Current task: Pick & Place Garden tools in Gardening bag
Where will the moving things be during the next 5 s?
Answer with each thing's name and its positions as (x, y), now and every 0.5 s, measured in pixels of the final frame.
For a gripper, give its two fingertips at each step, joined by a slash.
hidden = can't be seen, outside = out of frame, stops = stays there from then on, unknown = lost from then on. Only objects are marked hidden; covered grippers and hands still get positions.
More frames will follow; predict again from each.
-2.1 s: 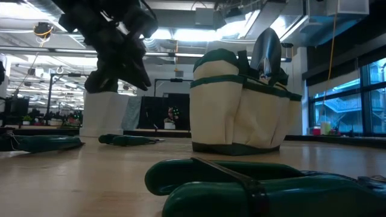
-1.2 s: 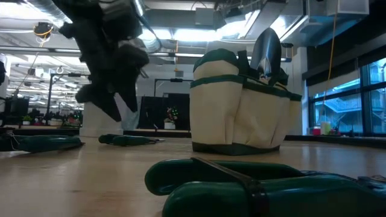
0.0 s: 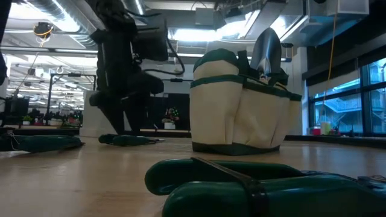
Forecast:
green-handled pruning shears: (129, 140) (129, 141) (128, 131) (160, 59) (187, 27) (206, 31) (225, 34) (236, 40) (231, 36) (243, 16) (247, 10)
robot's left gripper: (122, 135)/(136, 134) (120, 143)/(135, 142) (126, 142)/(127, 142) (161, 70)/(162, 69) (202, 30)/(203, 28) (203, 41)/(204, 40) (203, 36)/(204, 34) (225, 44)/(226, 42) (228, 41)/(229, 41) (238, 13)/(240, 12) (238, 17)/(240, 16)
robot's right gripper: outside outside outside outside outside outside outside outside outside outside outside/(270, 10)

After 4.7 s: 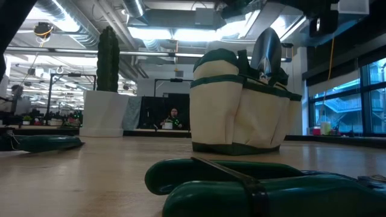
green-handled pruning shears: (247, 8) (246, 11) (245, 11) (242, 12) (242, 10) (240, 9) (243, 9) (246, 10) (254, 16) (253, 39) (251, 50)
robot's left gripper: (237, 8)/(238, 8) (239, 17)/(241, 17) (238, 18)/(240, 17) (237, 17)/(239, 16) (238, 16)/(240, 15) (237, 13)/(239, 13) (237, 15)/(239, 14) (222, 5)/outside outside outside (192, 2)/outside
robot's right gripper: outside outside/(264, 3) outside/(260, 2) outside/(261, 17) outside/(254, 19) (249, 0)/(251, 15) (249, 9)/(250, 11) (252, 7)/(252, 10) (256, 0)/(255, 3) (252, 34)/(251, 36) (252, 54)/(251, 56)

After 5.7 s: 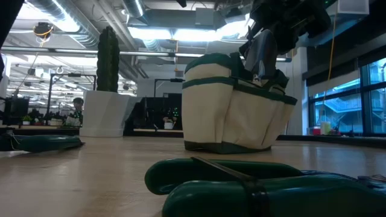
green-handled pruning shears: (247, 64) (240, 60) (230, 63) hidden hidden hidden hidden hidden hidden hidden hidden
beige and green gardening bag: (235, 107) (228, 107) (223, 107) (221, 108) (218, 109) stops
metal garden trowel: (259, 72) (252, 74) (246, 75) (243, 78) (241, 82) stops
robot's left gripper: (184, 7)/outside (185, 8)/(203, 1) (183, 9)/(202, 1) (182, 9)/(201, 1) (184, 9)/(199, 2) (184, 2)/outside (178, 1)/outside (183, 7)/(192, 1) (153, 28)/(158, 26) (79, 42)/(84, 39) (74, 78)/(99, 67)
robot's right gripper: (255, 61)/(253, 62) (236, 54)/(235, 55) (233, 53)/(231, 54) (230, 72)/(229, 72) (221, 65)/(216, 68) (212, 37)/(212, 42) outside outside outside outside outside

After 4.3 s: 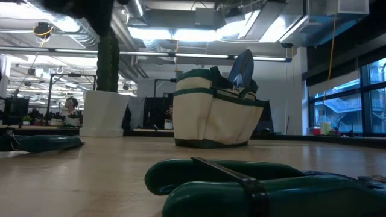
robot's left gripper: (103, 34)/(106, 32) (63, 65)/(75, 58) (82, 102)/(117, 96) (50, 121)/(88, 128) (50, 125)/(90, 132) (30, 134)/(69, 146) (35, 135)/(63, 145) (42, 136)/(57, 141) (65, 132)/(68, 133) (70, 118)/(88, 123) (49, 112)/(91, 122)

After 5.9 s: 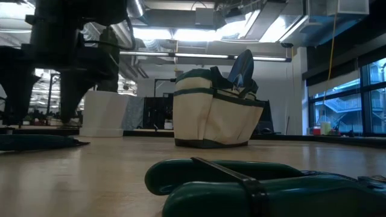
green pruning shears with wrist strap: (39, 142) (39, 142) (38, 142) (37, 141) (41, 136) (44, 131) (68, 99) (132, 40) (150, 22) (157, 13) (159, 9)
robot's left gripper: (21, 118)/(64, 123) (20, 131)/(64, 132) (11, 140)/(55, 138) (8, 140)/(55, 139) (0, 148)/(49, 153) (16, 150)/(49, 153) (59, 105)/(82, 108) (136, 43)/(153, 36) (145, 32)/(161, 22) (150, 25)/(165, 14) (155, 21)/(170, 9)
robot's right gripper: outside outside outside outside outside outside outside outside outside/(211, 15) outside/(206, 13) outside/(196, 10)

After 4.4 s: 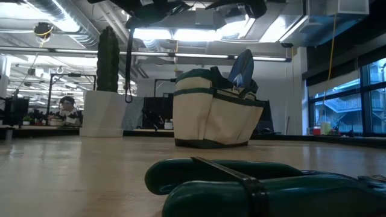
green pruning shears with wrist strap: (157, 14) (159, 10) (160, 9) (161, 9) (173, 7) (188, 4) (203, 2) (199, 19) (193, 45) (191, 53) (186, 53)
robot's left gripper: (149, 25)/(164, 14) (154, 22)/(169, 10) (156, 21)/(171, 9) (157, 20)/(172, 9) (148, 6)/outside outside outside outside outside outside outside
robot's right gripper: outside/(206, 10) outside/(198, 12) outside/(191, 13) (184, 2)/(186, 6) outside outside outside outside (186, 8)/(186, 9) (183, 19)/(184, 19) (181, 30)/(182, 31)

